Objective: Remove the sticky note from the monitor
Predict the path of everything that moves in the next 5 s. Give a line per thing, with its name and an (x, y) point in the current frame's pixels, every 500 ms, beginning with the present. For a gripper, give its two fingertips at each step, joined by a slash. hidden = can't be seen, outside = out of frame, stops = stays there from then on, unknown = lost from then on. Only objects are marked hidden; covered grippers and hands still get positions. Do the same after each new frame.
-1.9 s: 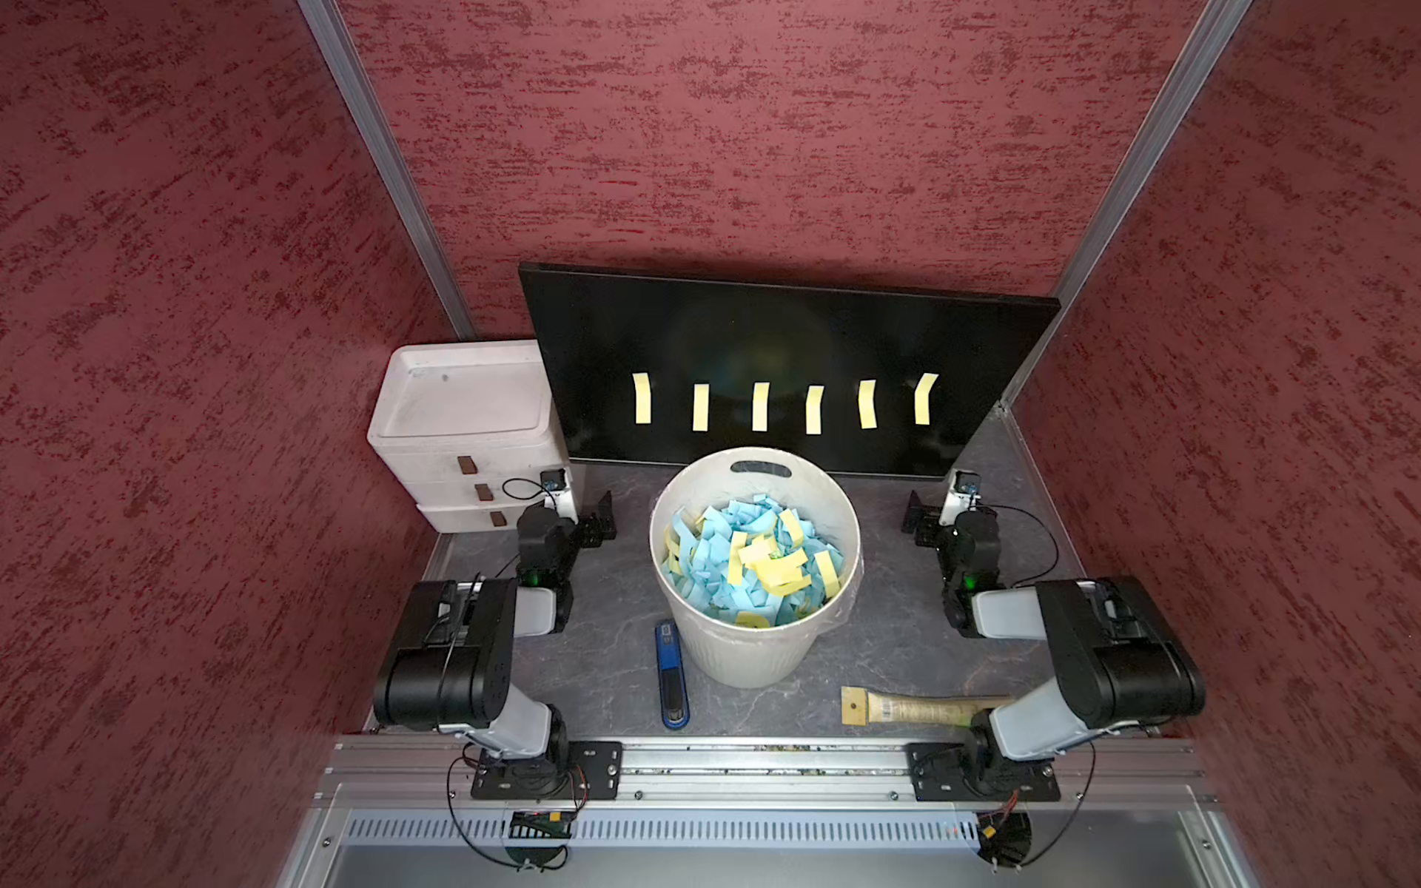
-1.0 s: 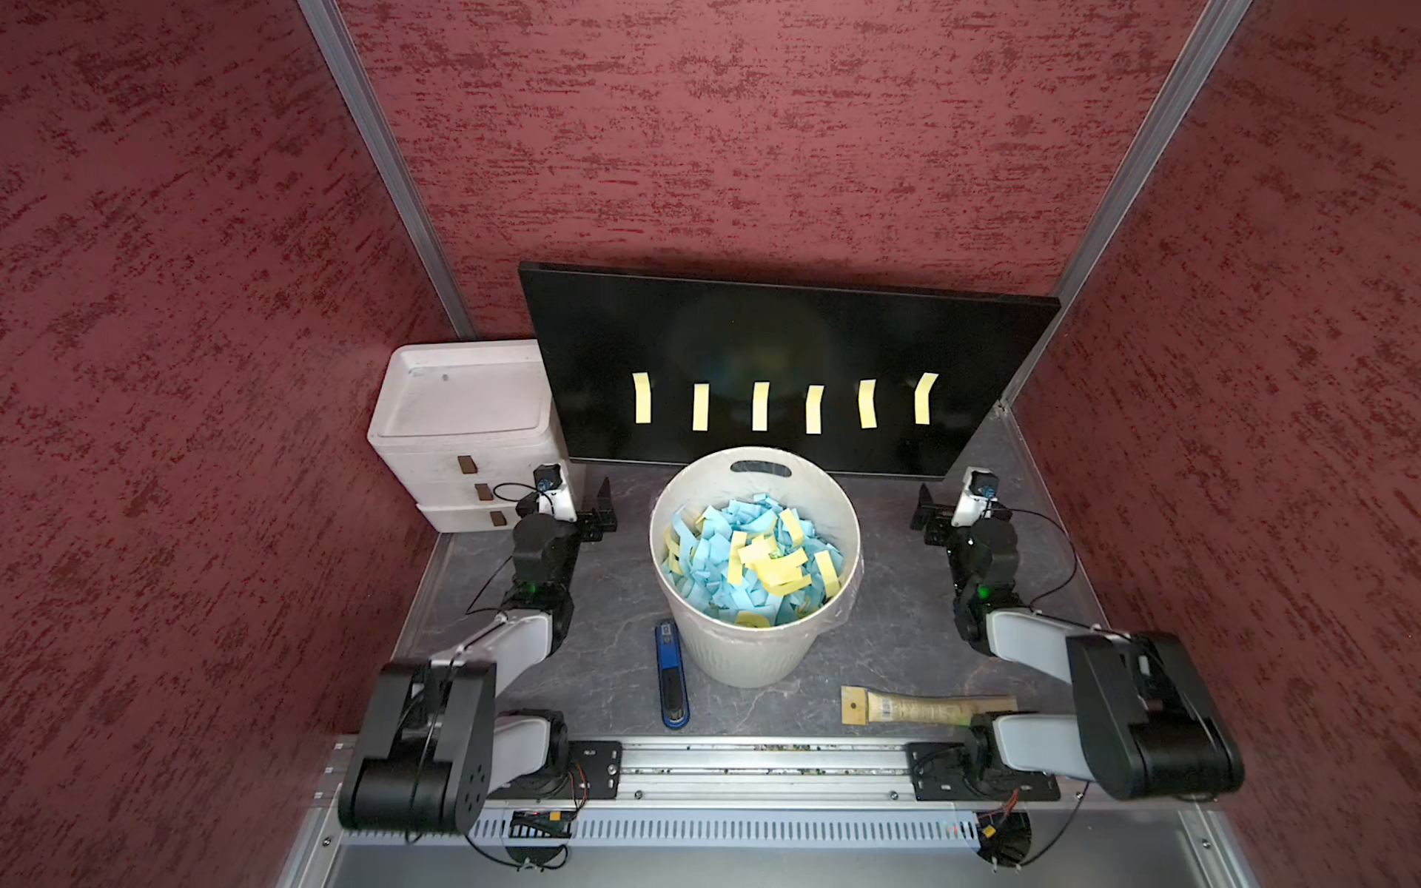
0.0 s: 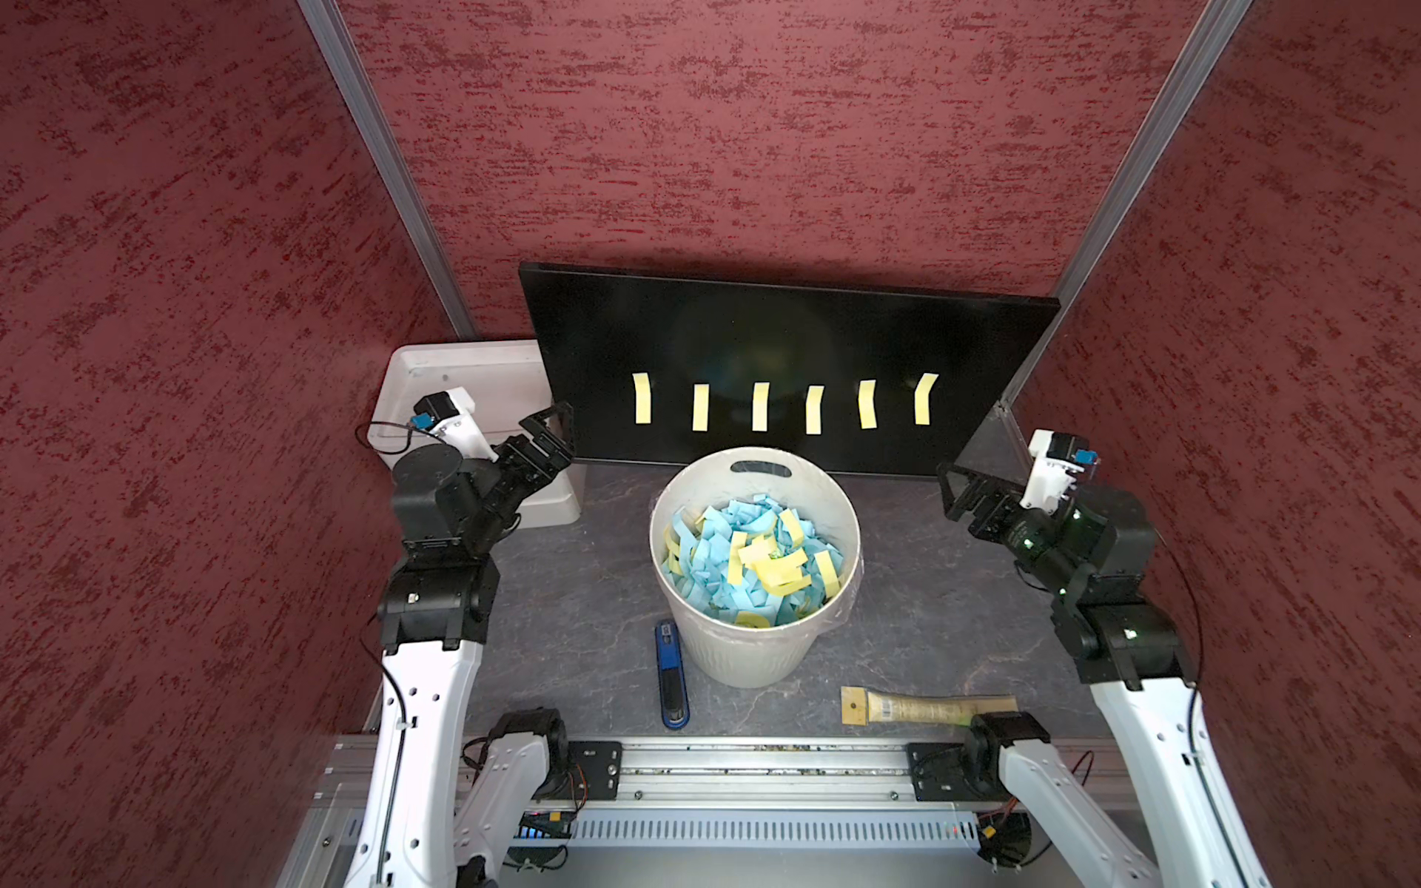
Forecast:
yellow sticky note: (924, 397) (924, 397) (924, 397) (924, 397) (922, 397) (921, 397) (925, 399) (925, 404) (908, 421) (865, 444) (799, 482)
robot's left gripper: (526, 437)/(568, 406) (567, 451)/(605, 430) stops
robot's right gripper: (939, 465)/(987, 480) (919, 434)/(944, 459) (923, 407)/(932, 431) (919, 407)/(923, 427) (922, 412)/(923, 421) (923, 415)/(923, 416) (927, 415)/(928, 416) (930, 423)/(930, 424) (917, 440)/(918, 441) (876, 465)/(877, 465) (812, 502)/(813, 501)

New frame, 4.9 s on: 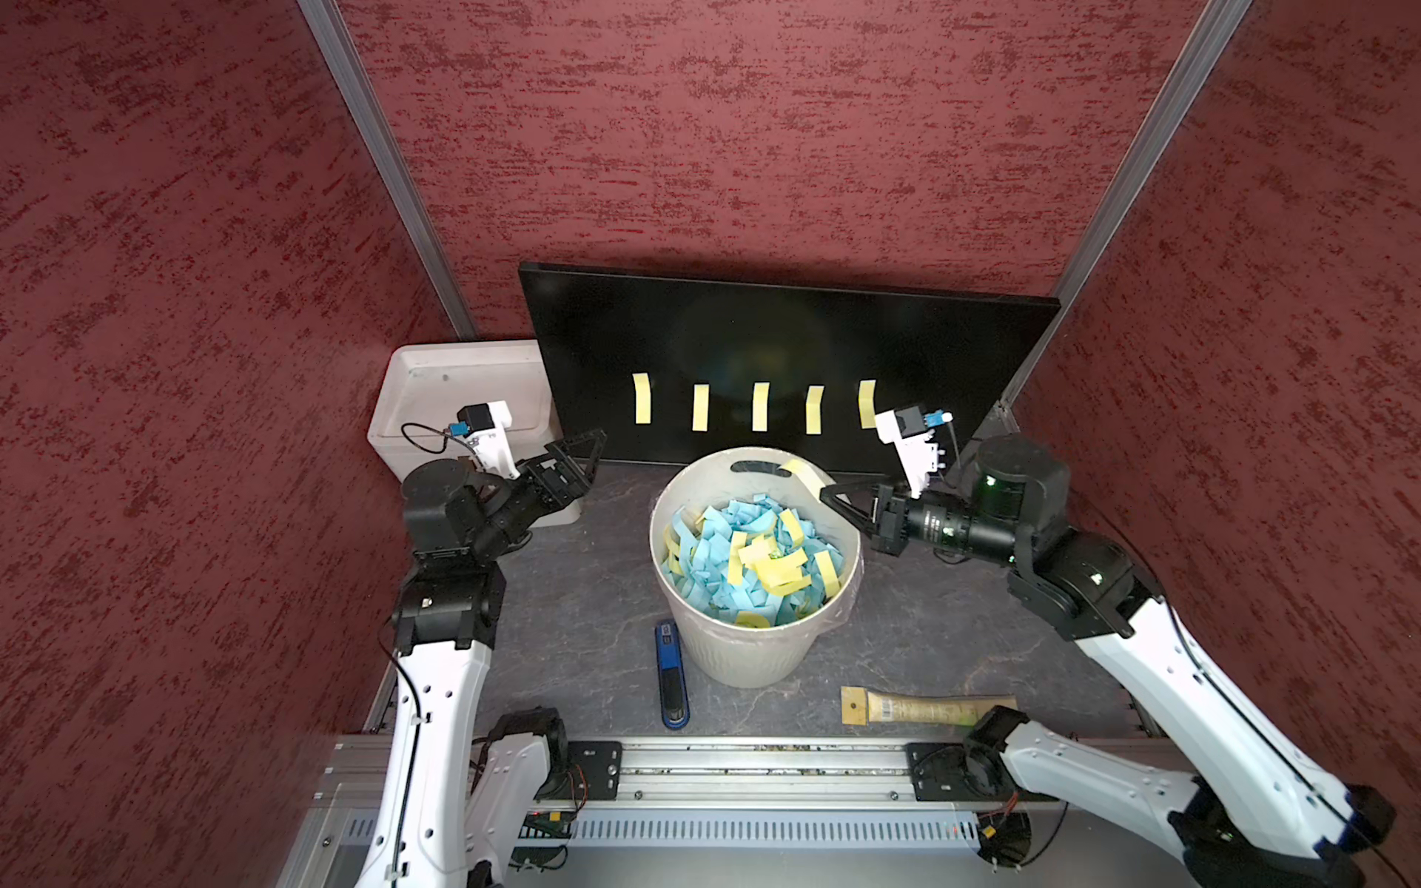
yellow sticky note: (806, 477) (771, 501) (753, 521) (760, 535) stops
robot's right gripper: (822, 493)/(823, 493) (783, 523)/(784, 522) (770, 518)/(772, 517) (769, 515)/(787, 500) (791, 490)/(835, 465) (831, 457)/(894, 441) (874, 425)/(919, 442) (870, 410)/(887, 435) (872, 410)/(875, 419) stops

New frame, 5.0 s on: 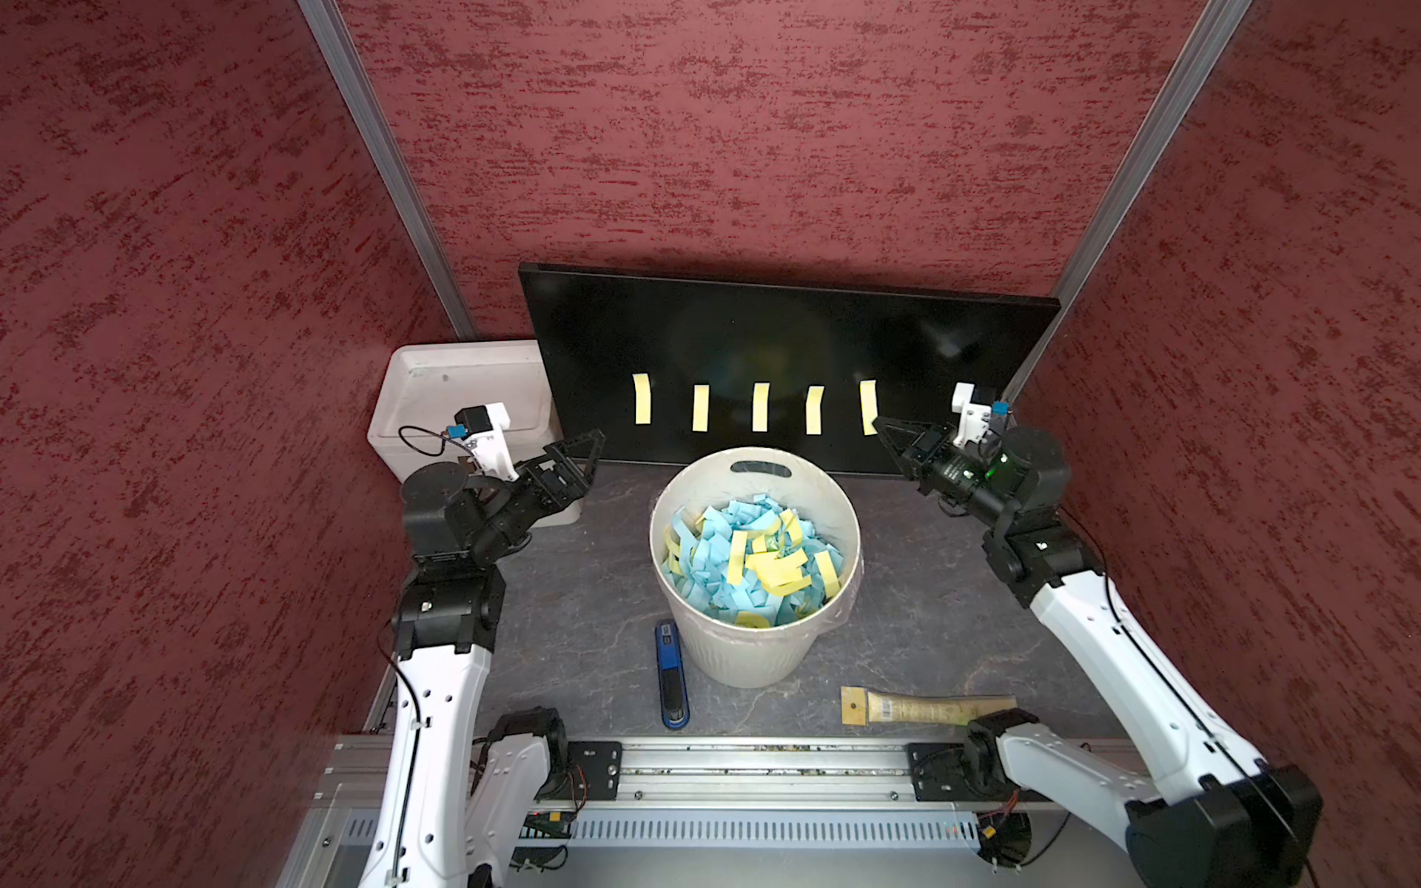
yellow sticky note: (868, 406) (857, 426) (818, 451) (777, 476) (745, 505) (759, 526) stops
robot's left gripper: (565, 452)/(601, 435) (565, 452)/(601, 435) (566, 453)/(601, 435) (566, 453)/(601, 435) (566, 453)/(601, 435) (567, 454)/(601, 436) (584, 453)/(614, 434) (625, 451)/(651, 431) (636, 437)/(658, 421) (642, 418)/(653, 408) (642, 411)/(643, 410)
robot's right gripper: (878, 419)/(878, 420) (869, 435)/(869, 435) (846, 443)/(847, 444) (790, 481)/(791, 481) (750, 501)/(751, 500) (743, 499)/(757, 489) (766, 491)/(801, 467) (815, 483)/(875, 454) (843, 483)/(904, 460) stops

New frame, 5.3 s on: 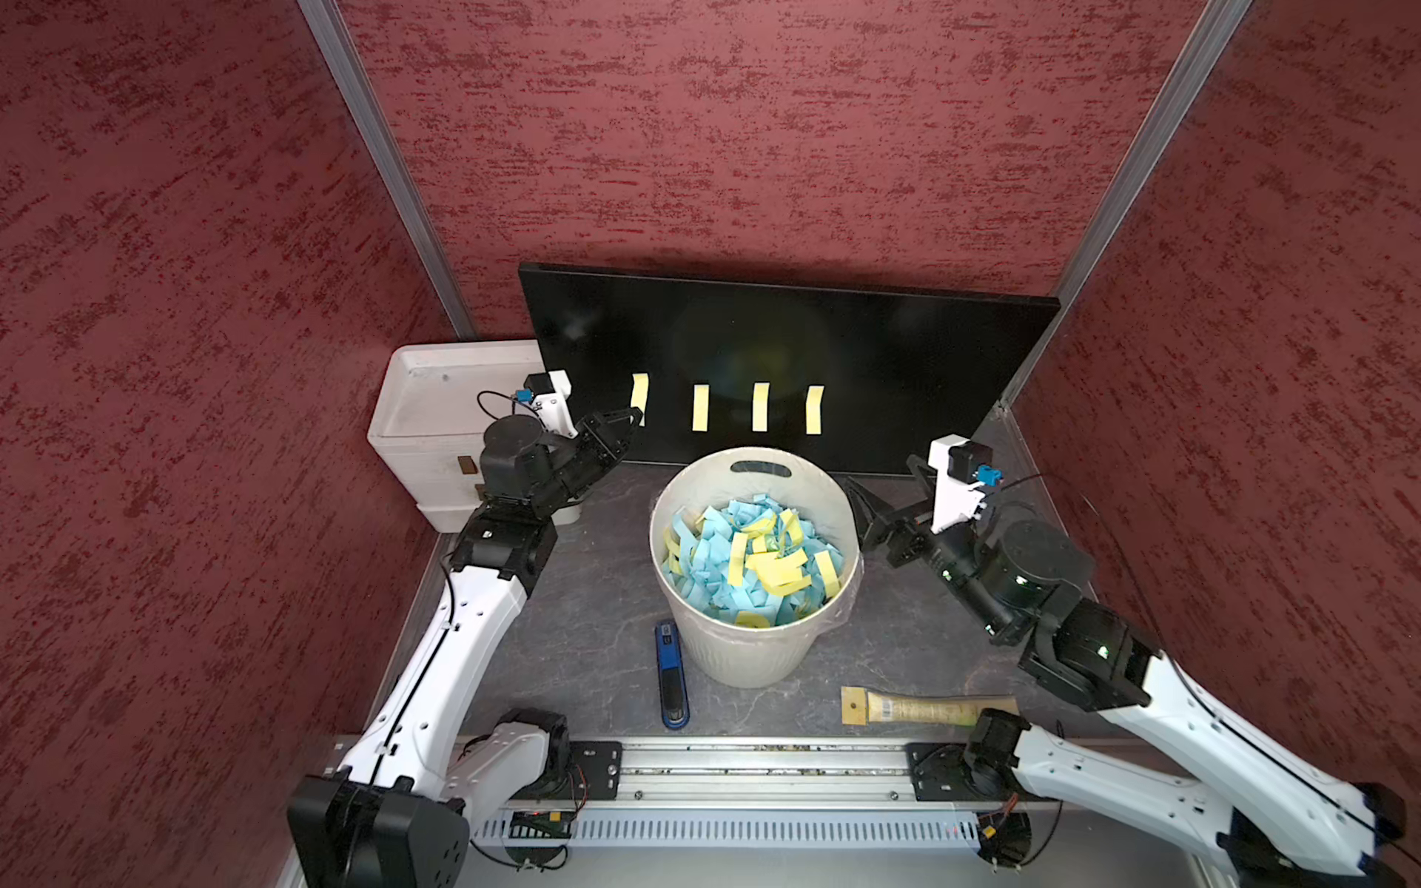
yellow sticky note: (639, 397) (637, 409) (676, 439) (719, 467) (742, 482) hidden hidden hidden hidden (684, 495) (684, 495)
robot's left gripper: (638, 413)/(639, 412) (634, 422)/(635, 421) (669, 455)/(671, 455) (724, 497)/(726, 497) (728, 495)/(731, 495) (702, 483)/(743, 491) (684, 478)/(742, 483) (710, 468)/(759, 472) (680, 458)/(724, 458) (629, 468)/(674, 464) (612, 484)/(656, 478)
robot's right gripper: (846, 482)/(909, 461) (846, 482)/(908, 462) (843, 486)/(904, 464) (818, 474)/(880, 451) (823, 459)/(885, 441) (843, 455)/(904, 441) (826, 465)/(882, 449) (774, 498)/(801, 468) (796, 478)/(828, 458) (818, 431)/(845, 434) (816, 420)/(833, 427)

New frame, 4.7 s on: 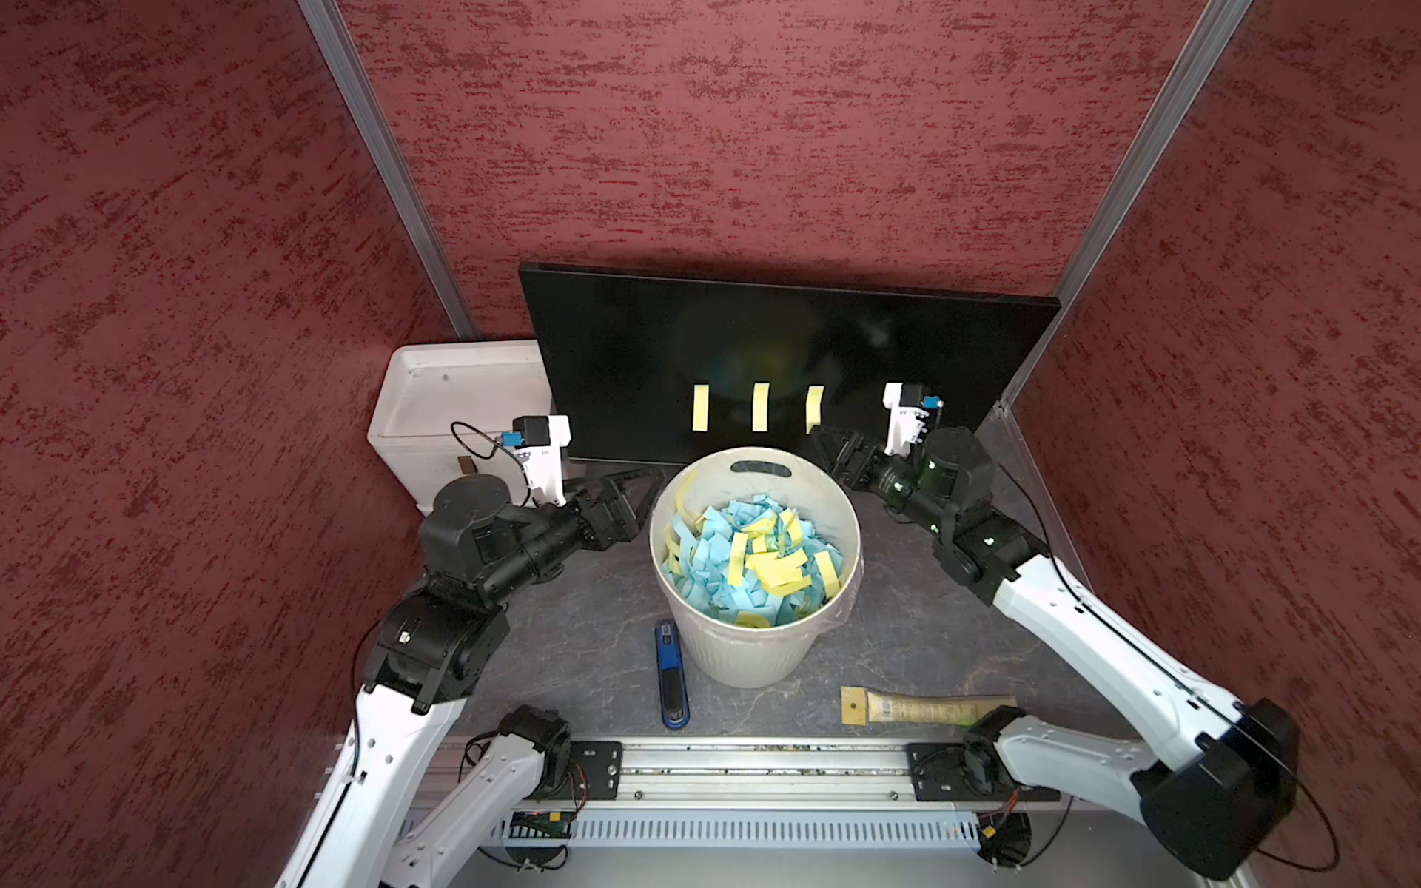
yellow sticky note: (813, 408) (813, 408) (813, 408) (815, 410) (816, 420) (799, 445) (772, 484) (763, 516) stops
robot's left gripper: (618, 476)/(663, 472) (606, 487)/(651, 481) (603, 489)/(646, 482) (603, 490)/(646, 483) (603, 494)/(645, 484) (607, 488)/(648, 476) (611, 488)/(651, 474) (612, 485)/(651, 470) (627, 475)/(662, 456) (648, 466)/(681, 443) (679, 442)/(709, 430)
robot's right gripper: (816, 427)/(838, 433) (815, 419)/(828, 425) (818, 420)/(818, 420) (820, 423)/(821, 424) (825, 430)/(825, 430) (815, 452)/(816, 452) (777, 493)/(778, 492) (770, 512)/(777, 505) (798, 504)/(815, 489) (827, 512)/(864, 485) (833, 514)/(887, 480)

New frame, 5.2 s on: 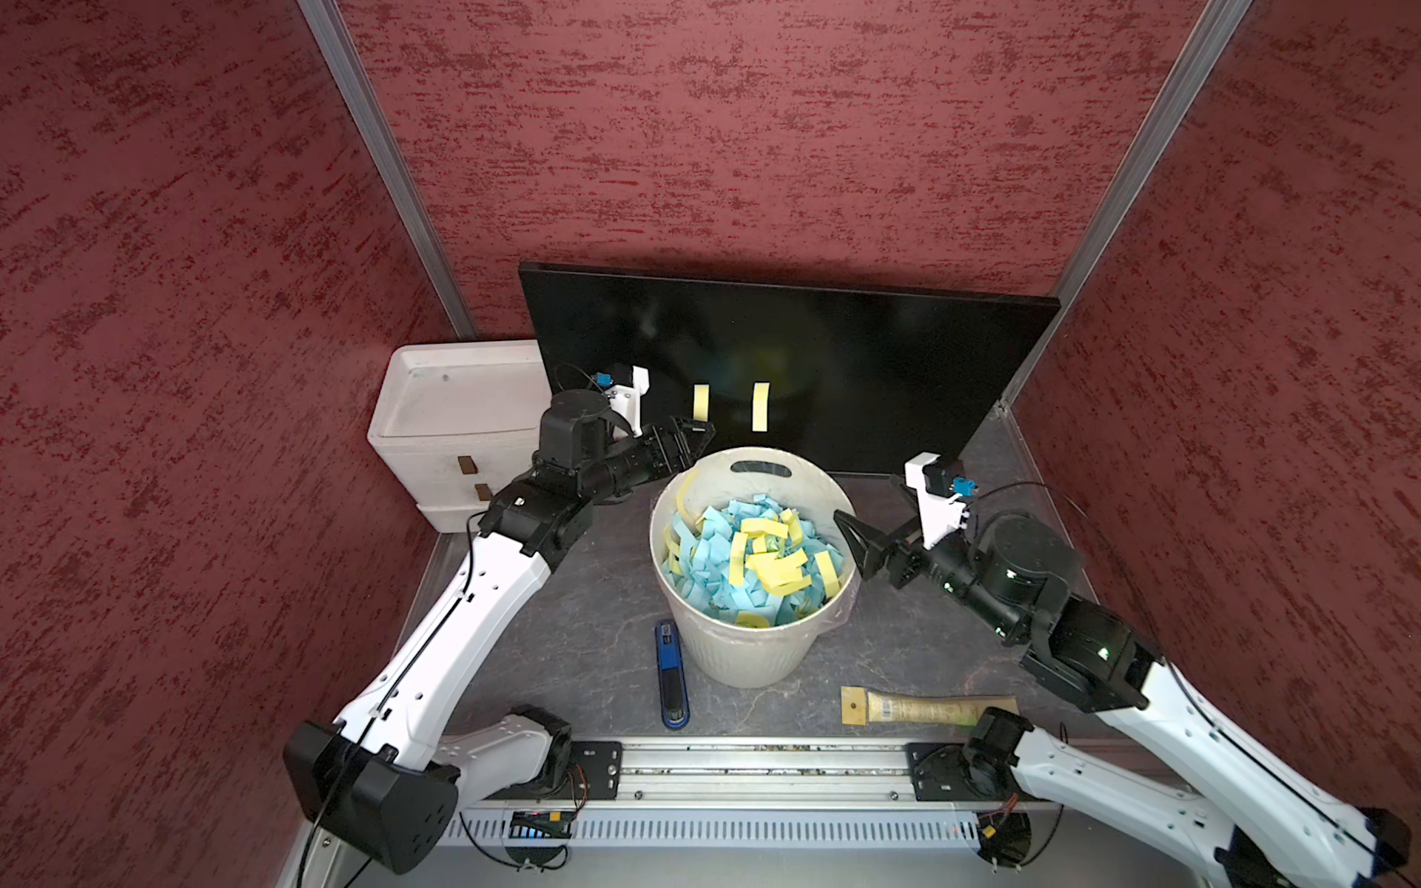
yellow sticky note: (699, 406) (699, 406) (699, 406) (691, 401) (704, 419) (730, 451) (742, 483) (724, 511) stops
robot's left gripper: (686, 438)/(713, 429) (691, 430)/(710, 423) (698, 425)/(700, 424) (690, 420)/(692, 419) (700, 440)/(701, 439) (724, 478)/(726, 478) (732, 495)/(738, 497) (717, 487)/(748, 494) (704, 455)/(743, 452) (725, 442)/(762, 434) (746, 428)/(776, 422)

